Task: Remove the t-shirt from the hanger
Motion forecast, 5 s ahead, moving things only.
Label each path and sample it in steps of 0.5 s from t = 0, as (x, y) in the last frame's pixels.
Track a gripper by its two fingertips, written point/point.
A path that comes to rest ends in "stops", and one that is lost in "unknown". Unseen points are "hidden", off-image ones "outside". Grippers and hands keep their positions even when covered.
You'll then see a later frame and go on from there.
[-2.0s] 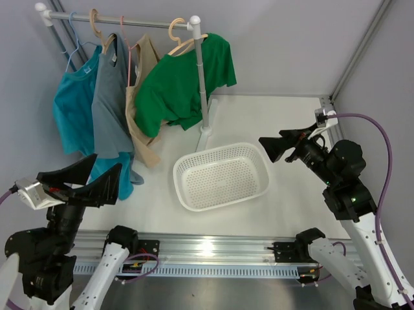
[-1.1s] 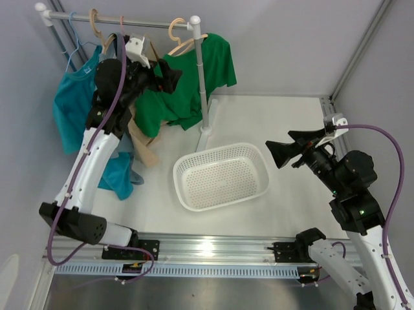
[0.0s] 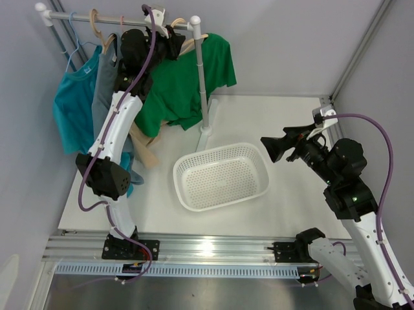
green t-shirt: (183, 85) (182, 82) (175, 85) (174, 122) (176, 130) (176, 131) (179, 149) (178, 150) (177, 136) (183, 114) (221, 101)
light wooden hanger: (180, 53) (177, 50) (166, 51) (161, 83) (162, 92) (159, 84) (154, 81) (151, 99) (132, 154) (133, 186) (141, 175)
robot's left gripper: (181, 36)/(185, 37) (183, 38)/(183, 38) (156, 29)/(156, 29) (143, 56)/(143, 56) (145, 70)/(145, 70) (150, 61)/(150, 61) (138, 58)/(138, 58) (136, 55)/(136, 55) (105, 113)/(105, 113) (117, 148)/(117, 148) (125, 138)/(125, 138)
robot's right gripper: (262, 137)/(284, 128) (261, 137)/(282, 128) (258, 136)/(279, 128) (209, 158)/(226, 140) (175, 155)/(187, 141) (184, 149)/(184, 148) (190, 176)/(190, 176) (199, 205)/(199, 205) (179, 105)/(179, 105) (178, 64)/(178, 64) outside

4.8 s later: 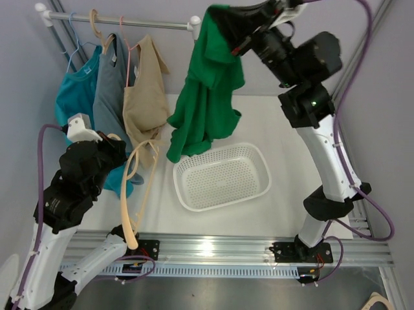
green t-shirt: (208, 89) (247, 126) (216, 115) (211, 145) (208, 164) stops
light wooden hanger: (138, 183) (148, 157) (156, 131) (159, 103) (164, 83) (171, 76) (178, 72) (183, 78) (179, 68) (182, 64) (184, 65)
robot's left gripper: (124, 142)/(124, 142) (133, 116)/(133, 116) (144, 87)/(144, 87) (145, 43)/(145, 43) (161, 39)/(161, 39) (169, 34)/(169, 34) (182, 34)/(182, 34) (186, 44)/(186, 44) (172, 38)/(172, 38) (183, 22)/(183, 22) (186, 25)/(186, 25)
robot's right gripper: (211, 7)/(211, 7) (224, 27)/(224, 27) (227, 50)/(227, 50) (207, 143)/(207, 143) (216, 169)/(233, 165) (223, 147)/(245, 141) (224, 151)/(245, 145) (224, 153)/(245, 147) (221, 153)/(241, 146) (219, 155)/(238, 147) (217, 154)/(237, 146)

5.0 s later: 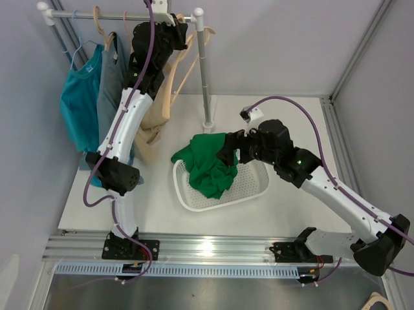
light wooden hanger: (184, 65) (177, 99) (173, 96) (172, 94) (172, 92) (170, 92) (169, 84) (170, 85) (173, 81) (180, 65) (176, 56)
robot's left gripper: (186, 25)/(186, 25) (174, 58)/(174, 58) (164, 52)/(164, 52) (166, 52)/(166, 52) (167, 52)/(167, 52) (167, 53)/(172, 53) (161, 62)/(176, 60) (165, 72)/(176, 71) (170, 74)/(172, 74) (183, 51)/(184, 51) (177, 42)/(178, 42)
robot's right gripper: (217, 154)/(237, 146) (176, 121)/(192, 112) (165, 125)/(175, 116) (169, 125)/(178, 115) (162, 126)/(165, 122) (163, 123)/(164, 122) (162, 118)/(162, 117) (162, 118)/(162, 118) (159, 119)/(165, 113) (193, 120)/(210, 109) (223, 134)/(243, 122)

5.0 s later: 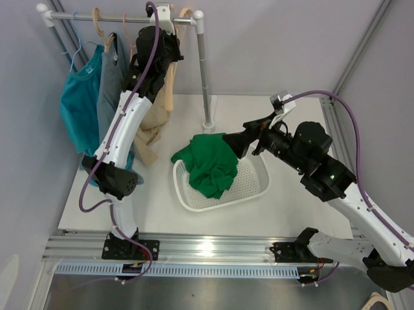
beige t-shirt: (147, 102) (147, 102) (147, 102) (147, 102) (147, 102) (147, 102) (148, 101) (145, 98) (138, 107) (142, 133) (138, 143)
pink wire hanger: (135, 63) (135, 63) (135, 63) (135, 63) (135, 63) (135, 63) (136, 63) (132, 59) (122, 67) (118, 106) (113, 118)
robot's left gripper: (176, 42)/(178, 42) (179, 46)/(181, 46) (164, 52)/(186, 51) (123, 45)/(152, 41) (113, 52)/(141, 47) (114, 59)/(133, 55) (133, 59)/(133, 59) (129, 48)/(129, 48) (119, 67)/(119, 67) (118, 104)/(118, 104) (106, 114)/(106, 114)
robot's right gripper: (224, 135)/(244, 124) (229, 142)/(249, 131) (228, 144)/(248, 132) (221, 153)/(239, 141) (226, 155)/(244, 143) (224, 155)/(241, 144) (223, 155)/(241, 144) (220, 156)/(238, 145) (218, 157)/(234, 145) (173, 192)/(184, 171) (134, 213)/(143, 189)

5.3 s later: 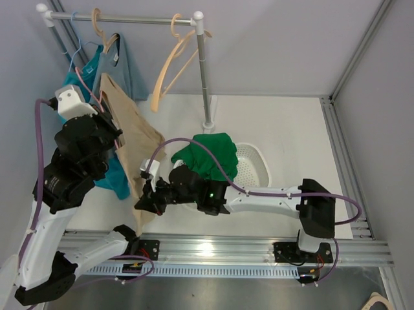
beige t-shirt: (135, 147) (150, 184) (153, 174) (155, 163) (183, 127) (202, 152) (215, 172) (217, 174) stops
pink wire hanger: (109, 123) (126, 113) (103, 161) (98, 191) (105, 170) (116, 146) (122, 120) (124, 93) (133, 71) (148, 55) (161, 60)
robot's left gripper: (106, 113)/(106, 113) (120, 97)/(120, 97) (99, 141)/(99, 141) (96, 178)/(96, 178) (102, 159)/(102, 159) (118, 138)/(118, 138) (120, 104)/(120, 104) (126, 80)/(126, 80) (134, 64)/(134, 64) (152, 35)/(152, 35) (164, 50)/(164, 50)
robot's right gripper: (136, 206)/(136, 206) (163, 246)/(163, 246) (155, 173)/(155, 173) (148, 141)/(148, 141) (188, 49)/(188, 49) (209, 54)/(209, 54) (234, 144)/(234, 144) (231, 180)/(235, 179) (227, 157)/(249, 155) (233, 153)/(256, 150) (236, 152)/(258, 149)

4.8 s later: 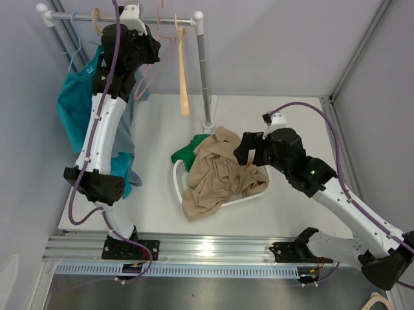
grey-blue t-shirt: (118, 106) (118, 106) (118, 106) (118, 106) (118, 105) (119, 103) (121, 99) (124, 103) (131, 131) (134, 150) (138, 154)
light wooden hanger: (182, 65) (180, 65) (178, 65) (179, 64) (177, 62) stops
pink wire hanger: (156, 55) (168, 65) (174, 65) (176, 64) (175, 63) stops
tan wooden hanger: (109, 48) (109, 48) (109, 48) (109, 48) (109, 48) (109, 46) (110, 44) (104, 55) (106, 90) (107, 113) (118, 109)
robot's left gripper: (159, 44)/(159, 44) (159, 58)/(176, 58) (101, 51)/(122, 47) (97, 59)/(114, 54) (95, 42)/(109, 39) (106, 42)/(106, 42) (109, 35)/(109, 35) (100, 51)/(100, 51) (101, 86)/(101, 86) (101, 105)/(101, 105) (108, 99)/(108, 99)
robot's right gripper: (235, 151)/(258, 148) (235, 156)/(257, 153) (230, 156)/(251, 153) (229, 152)/(250, 149) (220, 146)/(241, 143) (221, 144)/(241, 141) (220, 146)/(240, 143) (217, 148)/(236, 144) (188, 179)/(200, 164) (137, 205)/(142, 181) (130, 204)/(130, 204)

